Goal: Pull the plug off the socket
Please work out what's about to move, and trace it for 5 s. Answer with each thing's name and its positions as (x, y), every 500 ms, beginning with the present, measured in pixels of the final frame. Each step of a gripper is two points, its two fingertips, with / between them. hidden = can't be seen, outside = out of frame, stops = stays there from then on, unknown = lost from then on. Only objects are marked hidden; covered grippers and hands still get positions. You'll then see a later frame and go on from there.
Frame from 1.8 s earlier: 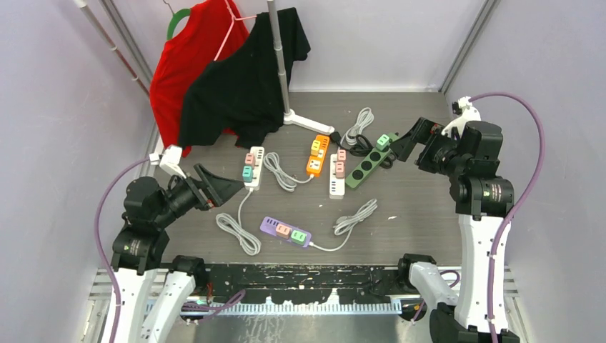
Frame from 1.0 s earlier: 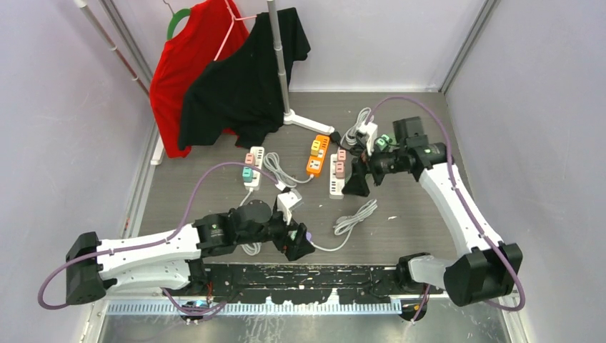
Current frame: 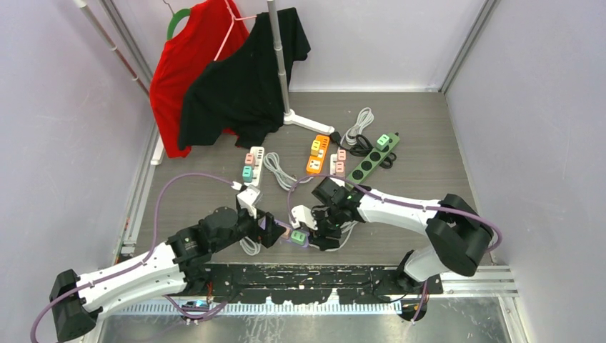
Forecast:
purple power strip: (286, 232) (288, 231) (302, 227) (322, 218) (330, 213) (330, 213) (333, 225) (334, 234) stops
pink plug adapter: (283, 230) (286, 229) (301, 225) (321, 215) hidden hidden (334, 227) (334, 232) (335, 236) hidden (340, 234)
green plug adapter: (298, 236) (299, 237) (316, 225) (337, 217) (346, 213) (346, 213) hidden hidden hidden hidden hidden
robot's left gripper: (266, 213)/(285, 227) (261, 214)/(279, 226) (266, 220)/(281, 235) (294, 233)/(303, 256) (303, 231)/(311, 257) (307, 236)/(315, 262) (298, 230)/(310, 256) (305, 236)/(312, 263) (319, 238)/(324, 260) (321, 231)/(328, 249) (324, 233)/(329, 246)
robot's right gripper: (321, 249)/(318, 232) (317, 248)/(316, 241) (334, 230)/(334, 229) (368, 226)/(368, 216) (356, 224)/(361, 197) (328, 221)/(334, 197) (330, 221)/(331, 213) (336, 241)/(333, 232) (338, 246)/(335, 236) (337, 244)/(334, 234) (349, 235)/(346, 212)

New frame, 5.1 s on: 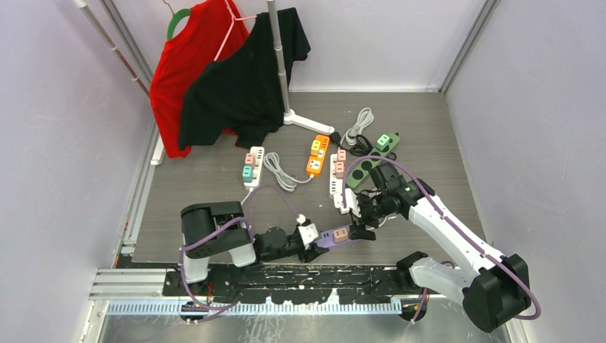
pink plug adapter: (340, 234) (338, 234) (337, 236) (337, 236) (337, 236) (337, 237) (337, 237) (337, 237) (341, 232) (368, 201) (395, 172)
robot's right gripper: (350, 238)/(346, 214) (344, 246)/(338, 220) (340, 240)/(337, 232) (339, 242)/(336, 233) (339, 241)/(336, 233) (339, 245)/(335, 236) (340, 244)/(337, 235) (339, 242)/(336, 233) (340, 240)/(337, 231) (351, 212)/(353, 204) (397, 170)/(405, 170)

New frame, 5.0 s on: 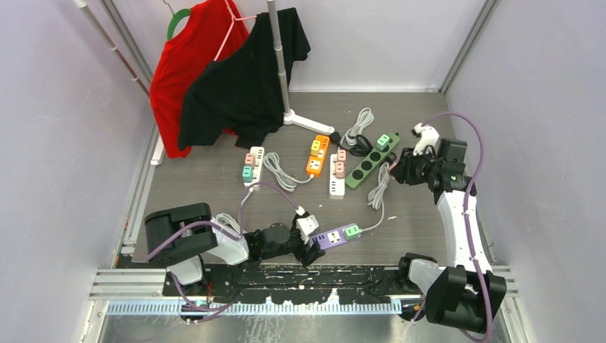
pink plug adapter: (394, 171) (410, 178) (410, 171) (413, 171) (413, 171) (413, 171) hidden (413, 171) stops
robot's left gripper: (315, 232)/(325, 251) (313, 230)/(324, 249) (310, 231)/(323, 251) (316, 227)/(327, 249) (311, 221)/(322, 245) (312, 231)/(323, 255) (312, 228)/(323, 253) (310, 231)/(321, 253) (317, 231)/(326, 254) (323, 227)/(329, 249) (329, 231)/(333, 245)
robot's right gripper: (391, 171)/(399, 170) (408, 174)/(414, 178) (405, 163)/(418, 172) (396, 152)/(412, 151) (360, 205)/(367, 181) (363, 228)/(366, 200) (360, 237)/(359, 211) (354, 241)/(351, 221) (351, 236)/(350, 227) stops

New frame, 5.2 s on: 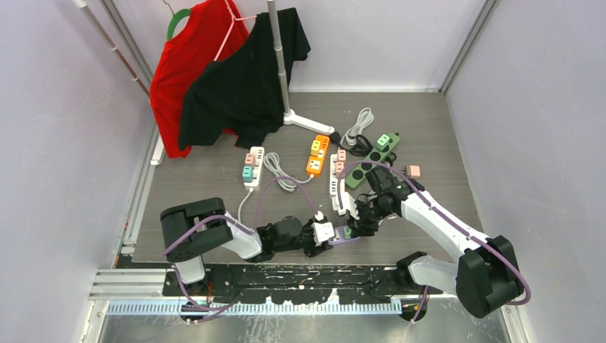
green plug adapter: (351, 231) (351, 230) (350, 229) (351, 231) (352, 227) (352, 223) (368, 191) (389, 172) (408, 170) (419, 181) (421, 180)
robot's left gripper: (329, 231)/(333, 245) (329, 231)/(333, 245) (329, 231)/(333, 245) (329, 232)/(334, 245) (330, 232)/(334, 245) (330, 232)/(334, 245) (320, 230)/(329, 249) (310, 229)/(321, 250) (304, 233)/(317, 251) stops
robot's right gripper: (350, 236)/(349, 227) (352, 237)/(349, 228) (351, 233)/(350, 224) (351, 236)/(349, 227) (351, 232)/(350, 224) (352, 226)/(352, 218) (367, 192)/(372, 186) (387, 171)/(393, 170) (410, 163)/(417, 166) (420, 172)/(430, 179) (419, 174)/(429, 182)

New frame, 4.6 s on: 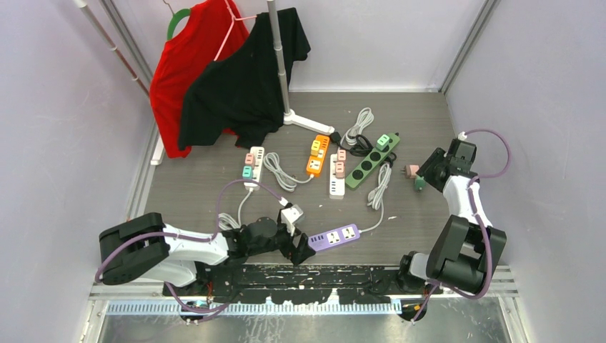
purple power strip: (334, 238) (334, 238) (334, 238) (334, 238) (334, 238) (334, 238) (334, 238) (334, 237) (342, 217) (373, 174) (414, 140)
robot's left gripper: (302, 233)/(315, 251) (301, 232)/(315, 250) (299, 231)/(313, 248) (290, 197)/(306, 206) (259, 153)/(276, 161) (237, 176)/(257, 189) stops
robot's right gripper: (419, 173)/(430, 181) (417, 172)/(428, 180) (390, 168)/(402, 171) (360, 209)/(366, 189) (354, 234)/(350, 207) (345, 239)/(339, 212) (339, 247)/(332, 222) (334, 245)/(329, 230) (336, 234)/(333, 219) (364, 180)/(372, 167) (419, 133)/(434, 126)

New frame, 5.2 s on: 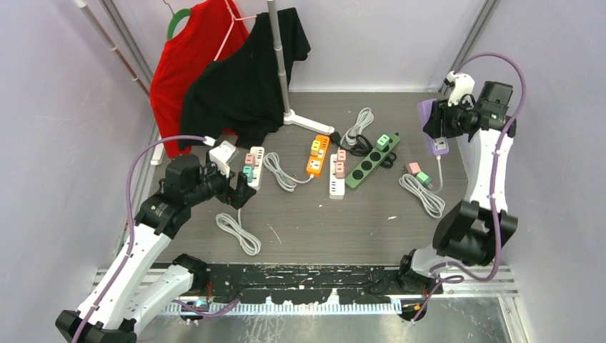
purple power strip: (433, 127) (431, 142) (429, 144) (428, 144) (428, 144) (428, 144) (428, 144) hidden hidden hidden hidden
robot's left gripper: (236, 175)/(256, 190) (236, 175)/(256, 190) (236, 175)/(256, 190) (236, 175)/(256, 190) (237, 176)/(256, 191) (240, 179)/(261, 190) (249, 189)/(268, 190) (250, 193)/(268, 188) (250, 200)/(270, 200) (244, 192)/(266, 192) (240, 188)/(262, 191)
robot's right gripper: (425, 129)/(440, 126) (421, 146)/(435, 144) (418, 144)/(437, 142) (405, 121)/(426, 120) (362, 152)/(377, 146) (358, 157)/(370, 149) (358, 157)/(369, 149) stops

